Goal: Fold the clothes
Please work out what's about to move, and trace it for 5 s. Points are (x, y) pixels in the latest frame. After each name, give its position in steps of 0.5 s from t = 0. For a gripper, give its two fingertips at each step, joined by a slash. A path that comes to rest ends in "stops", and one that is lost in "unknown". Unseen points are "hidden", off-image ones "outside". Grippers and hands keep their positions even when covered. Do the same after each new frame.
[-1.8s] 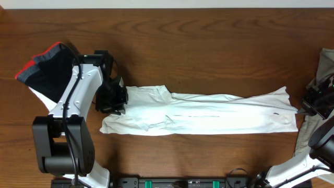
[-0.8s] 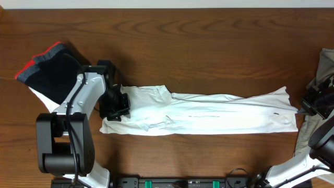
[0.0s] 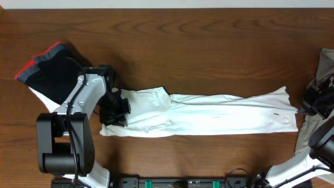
robot's left gripper: (127, 125)/(127, 125) (127, 122)/(127, 122) (127, 128)/(128, 127) (123, 124)/(125, 123) (118, 106)/(124, 104) (119, 99)/(126, 97) (124, 101)/(128, 99) (125, 102)/(129, 101) (128, 106)/(128, 106) (127, 116)/(127, 116) (120, 105)/(128, 102)

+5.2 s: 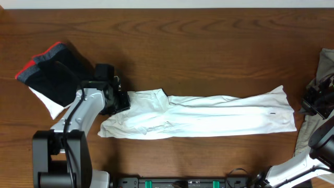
robot's left gripper: (122, 107)/(129, 104) (128, 105)/(131, 104) (129, 115)/(129, 114) (123, 113)/(124, 113) (124, 125)/(125, 125) (123, 126)/(126, 125) (123, 125)/(126, 124) (123, 125)/(126, 124) (123, 125)/(126, 124) (120, 126)/(130, 122) (120, 126)/(131, 123)
robot's right gripper: (300, 111)/(300, 111) (300, 111)/(300, 111) (300, 111)/(300, 111) (299, 111)/(299, 111) (298, 110)/(301, 113) (287, 100)/(302, 114) (281, 100)/(296, 113) (279, 104)/(296, 113) (276, 109)/(293, 115) (277, 108)/(284, 110) (280, 107)/(280, 107)

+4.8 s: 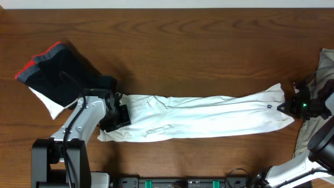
white shirt: (196, 116) (208, 113) (208, 113) (198, 113) (196, 114) (194, 114) (194, 114) (194, 114) (193, 114) stops
robot's left gripper: (120, 126)/(130, 122) (118, 115)/(131, 111) (117, 114)/(131, 109) (117, 114)/(131, 109) (117, 114)/(131, 109) (117, 113)/(131, 109) (118, 112)/(131, 108) (118, 112)/(131, 108) (117, 113)/(133, 108) (123, 111)/(140, 105) (134, 118)/(150, 113)
robot's right gripper: (279, 108)/(279, 108) (299, 100)/(299, 100) (290, 88)/(290, 88) (245, 92)/(245, 92) (221, 104)/(221, 104) (209, 110)/(212, 109) (207, 103)/(210, 101) (223, 102)/(226, 101) (209, 118)/(215, 117) (203, 110)/(209, 109) (203, 111)/(210, 109)

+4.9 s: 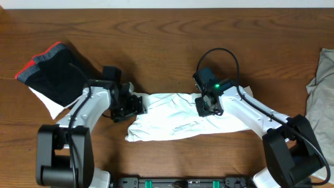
white shirt: (190, 114) (191, 114) (177, 111) (138, 98) (145, 97) (159, 101) (163, 103) stops
robot's left gripper: (132, 116)/(148, 112) (149, 119)/(152, 118) (131, 110)/(131, 110) (94, 82)/(95, 82) (133, 84)/(133, 84) (164, 98)/(164, 98) (176, 105)/(181, 106) (132, 79)/(139, 79) (110, 77)/(117, 75) (111, 78)/(118, 76) (117, 73)/(126, 72)
robot's right gripper: (202, 110)/(209, 109) (203, 112)/(210, 110) (198, 97)/(212, 94) (241, 77)/(257, 79) (250, 79)/(266, 81) (250, 80)/(266, 81) (249, 80)/(266, 82) (220, 84)/(235, 82) (160, 98)/(168, 90) (183, 94)/(195, 90) (196, 93)/(209, 89)

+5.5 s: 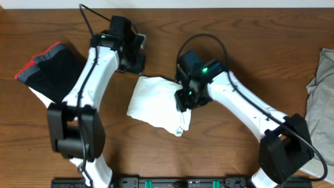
white shirt: (161, 104) (160, 105) (161, 102) (161, 101) (161, 101) (162, 102) (164, 105) (149, 91) (117, 74) (81, 56) (63, 64)
robot's left gripper: (136, 65)/(145, 68) (145, 87)/(153, 90) (143, 104)/(146, 104) (144, 103)/(144, 103) (135, 72)/(152, 79) (148, 83)/(160, 91) (159, 96)/(160, 97) (145, 84)/(145, 84) (106, 46)/(107, 46) (68, 47)/(69, 47) (36, 58)/(36, 58)
robot's right gripper: (176, 110)/(188, 106) (168, 125)/(179, 121) (175, 102)/(187, 99) (179, 94)/(192, 88) (192, 95)/(207, 87) (194, 103)/(208, 96) (194, 103)/(208, 97) (196, 106)/(209, 99) stops

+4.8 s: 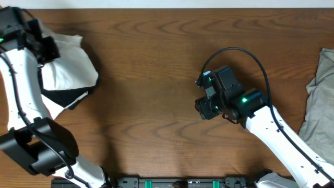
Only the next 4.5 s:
white shirt: (66, 61) (58, 69) (57, 71) (53, 70) stops
robot's left gripper: (46, 54)/(47, 54) (18, 66)/(37, 58) (18, 67)/(44, 54) (81, 45)/(106, 42) (101, 53)/(125, 54) (93, 66)/(121, 68) (97, 100)/(123, 101) stops
robot's right gripper: (196, 107)/(210, 100) (196, 107)/(210, 101) (196, 108)/(210, 101) (187, 97)/(210, 87) (220, 76)/(246, 75) (243, 96)/(274, 97) (239, 123)/(267, 124) (239, 128)/(267, 129) (240, 132)/(268, 133) (245, 116)/(275, 113)

